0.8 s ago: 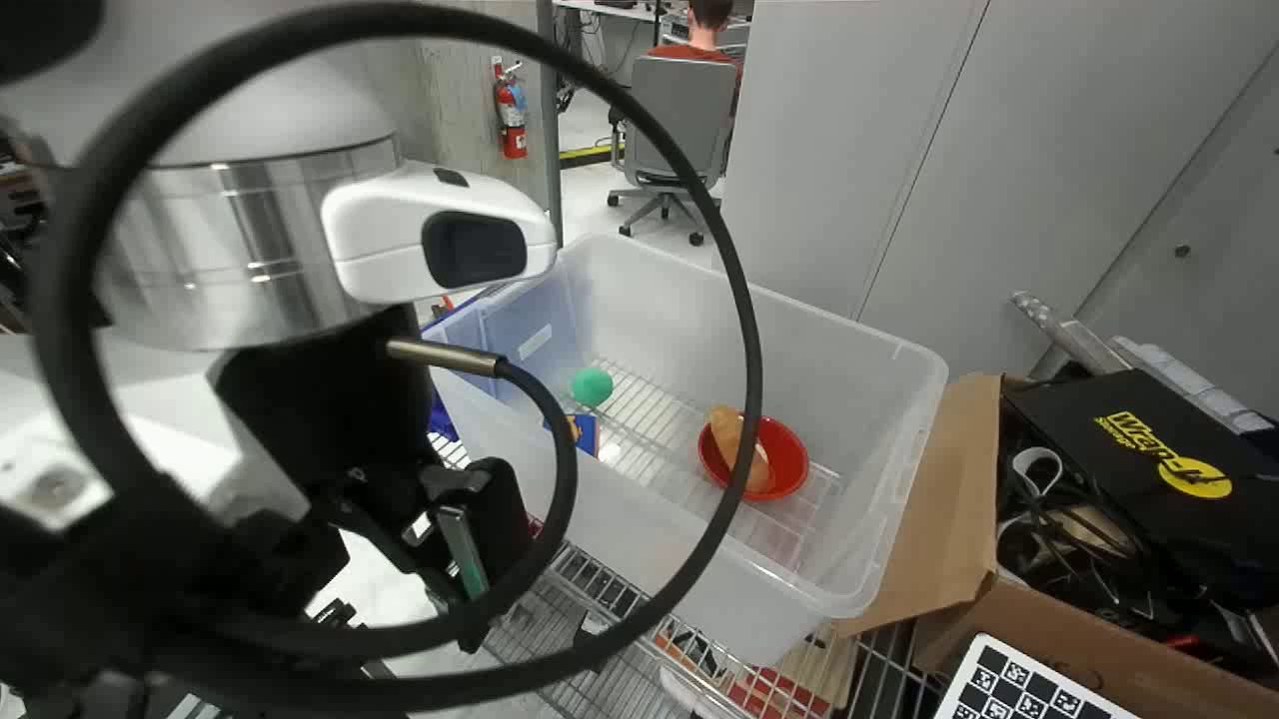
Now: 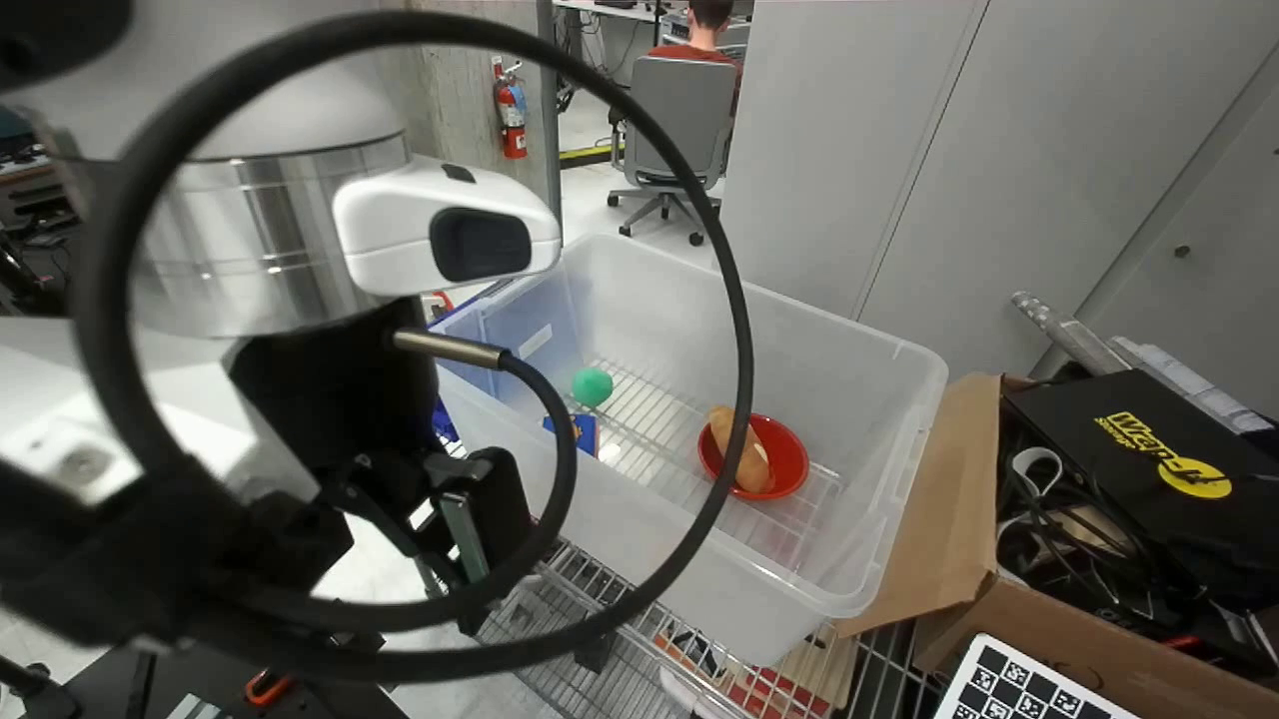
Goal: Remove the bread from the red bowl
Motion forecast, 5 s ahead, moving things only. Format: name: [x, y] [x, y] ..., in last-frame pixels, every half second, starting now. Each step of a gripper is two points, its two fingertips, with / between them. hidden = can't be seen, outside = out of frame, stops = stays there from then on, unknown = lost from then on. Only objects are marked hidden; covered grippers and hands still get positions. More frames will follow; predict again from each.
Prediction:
bread loaf: [739, 449] [739, 449] [739, 449] [739, 449] [739, 449] [739, 449] [741, 452] [747, 451] [757, 447] [766, 435] [671, 372]
gripper: [479, 618]/[345, 563] [633, 423]/[527, 387] [738, 362]/[657, 325] [750, 399]/[697, 351] [756, 416]/[718, 366] [757, 431]/[722, 384] [753, 447]/[717, 403] [747, 453]/[727, 429] [736, 450]/[734, 447] [754, 418]/[752, 416] [667, 357]/[665, 355]

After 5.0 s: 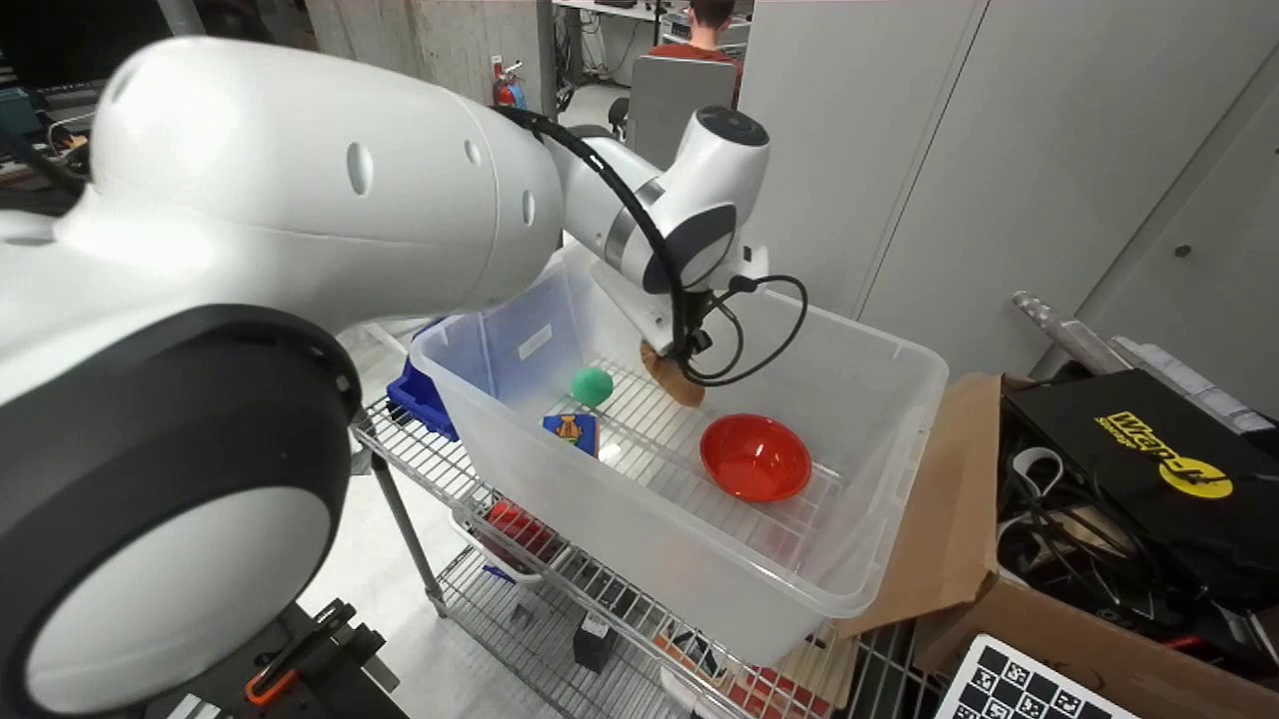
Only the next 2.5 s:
bread loaf: [671, 372] [623, 403] [652, 426] [671, 443] stops
gripper: [667, 357]/[665, 355] [612, 388]/[610, 386] [641, 403]/[640, 401] [652, 444]/[650, 442] [650, 442]/[635, 425] [649, 426]/[611, 390]

